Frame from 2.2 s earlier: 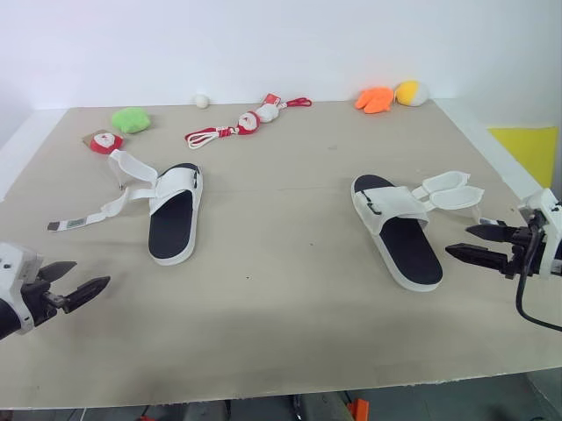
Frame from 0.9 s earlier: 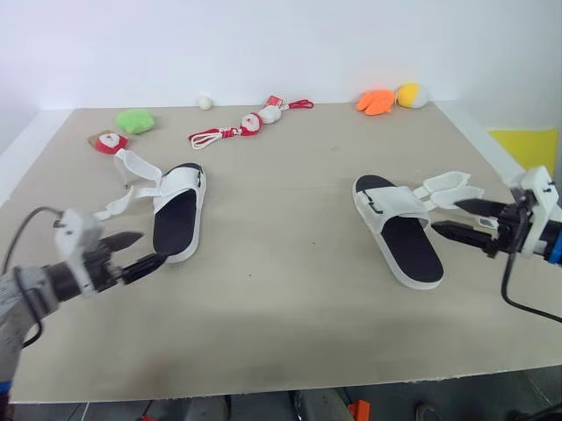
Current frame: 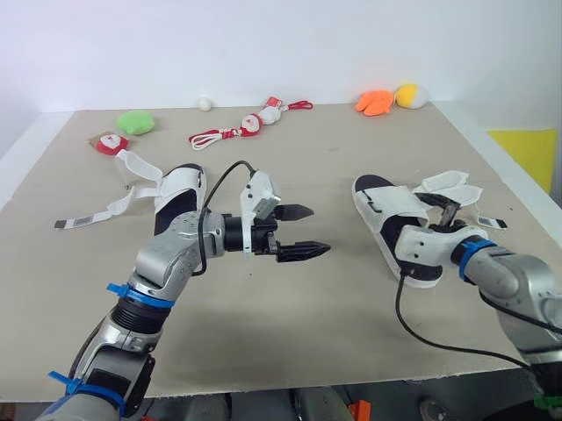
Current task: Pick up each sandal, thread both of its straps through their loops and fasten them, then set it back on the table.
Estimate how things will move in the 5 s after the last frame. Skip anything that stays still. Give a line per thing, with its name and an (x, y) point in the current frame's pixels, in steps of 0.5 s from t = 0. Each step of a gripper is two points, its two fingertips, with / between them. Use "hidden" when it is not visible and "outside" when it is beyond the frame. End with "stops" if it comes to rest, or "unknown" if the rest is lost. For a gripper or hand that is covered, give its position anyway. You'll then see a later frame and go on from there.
white and black sandal: (400, 228) (400, 228) (365, 242) (329, 255) (317, 269) (305, 284) (299, 292) (302, 291) stops
left gripper: (314, 212)/(331, 247) (307, 210)/(328, 243) (279, 201)/(300, 232) (251, 192)/(273, 220) (237, 207)/(253, 240) (222, 221)/(234, 259) (220, 241)/(227, 276) (235, 270)/(241, 288) (248, 293)/(251, 298) stops
right gripper: (413, 194)/(395, 218) (400, 192)/(393, 215) (357, 213)/(357, 231) (315, 234)/(321, 247) (320, 234)/(325, 259) (325, 233)/(329, 270) (326, 219)/(328, 264) (321, 187)/(317, 230) (316, 165)/(309, 206) (311, 190)/(315, 220) (303, 199)/(313, 224)

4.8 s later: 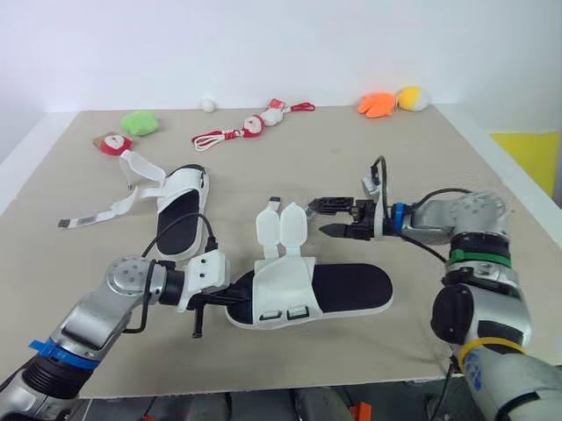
right gripper: (308, 205)/(319, 229) (296, 189)/(305, 218) (287, 216)/(295, 238) (279, 244)/(285, 258) (276, 271)/(281, 281) (297, 296)/(300, 313) (317, 321)/(319, 346) (319, 338)/(319, 364) (293, 344)/(292, 360) (268, 350)/(265, 357) (269, 347)/(267, 350)

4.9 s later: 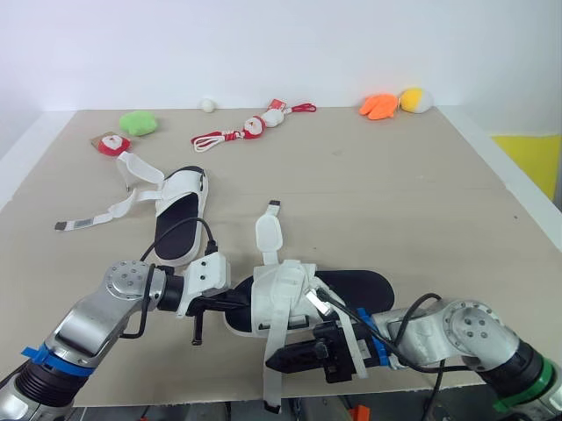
left gripper: (247, 302)/(249, 306) (251, 298)/(254, 303) (253, 297)/(256, 302) (254, 297)/(256, 301) (254, 296)/(257, 301) (255, 295)/(258, 300) (257, 294)/(259, 299) stops
right gripper: (267, 360)/(265, 364) (275, 291)/(273, 294) (281, 266)/(279, 268) (290, 270)/(289, 273) (294, 276)/(292, 279) (293, 289)/(291, 292) (293, 298)/(291, 301) (294, 279)/(291, 286) (309, 264)/(304, 287) (321, 251)/(324, 295) (331, 304)/(334, 317)

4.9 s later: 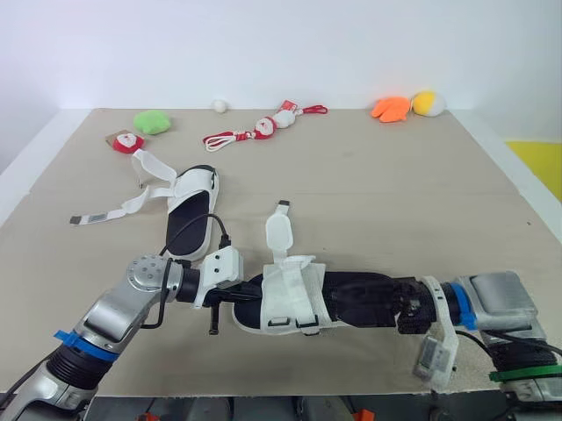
white and black sandal: (313, 297) (313, 297) (312, 294) (309, 290) (305, 287) (303, 284) (301, 282) (304, 284) stops
right gripper: (330, 296)/(335, 316) (333, 334)/(330, 320) (325, 329)/(323, 321) (319, 324)/(317, 321) (317, 319)/(315, 317) (316, 315)/(314, 311) (313, 316)/(311, 313) (323, 314)/(321, 310) (324, 312)/(321, 308) (310, 314)/(308, 310) (309, 322)/(306, 319)

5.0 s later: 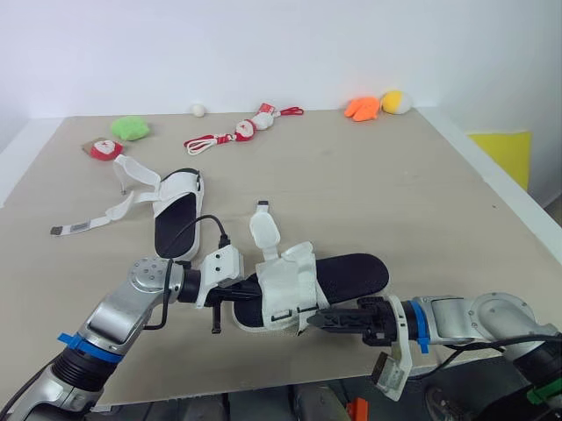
white and black sandal: (306, 287) (305, 289) (305, 290) (308, 292) (311, 294) stops
right gripper: (309, 322)/(306, 319) (299, 325)/(297, 322) (299, 324)/(297, 321) (295, 304)/(292, 305) (291, 284)/(288, 289) (287, 265)/(284, 273) (285, 252)/(283, 257) (287, 245)/(285, 247) (292, 245)/(290, 247) (295, 246)/(293, 249) (295, 249)/(293, 252)

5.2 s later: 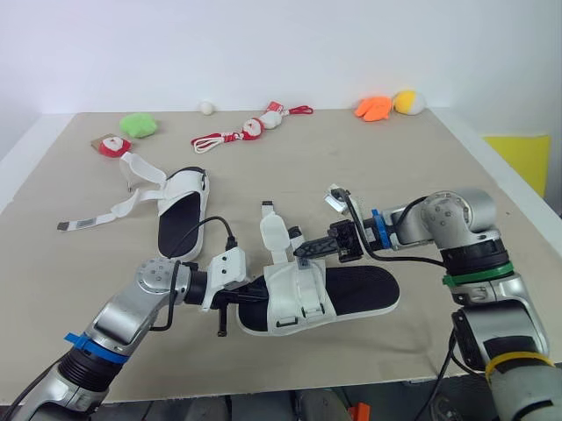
right gripper: (295, 251)/(293, 253) (299, 250)/(297, 253) (277, 220)/(292, 233) (249, 198)/(273, 213) (249, 204)/(261, 210) (245, 189)/(249, 192) (249, 221)/(242, 232) (251, 286)/(252, 292) (271, 295)/(290, 324) (314, 320)/(333, 366) (330, 346)/(335, 386)

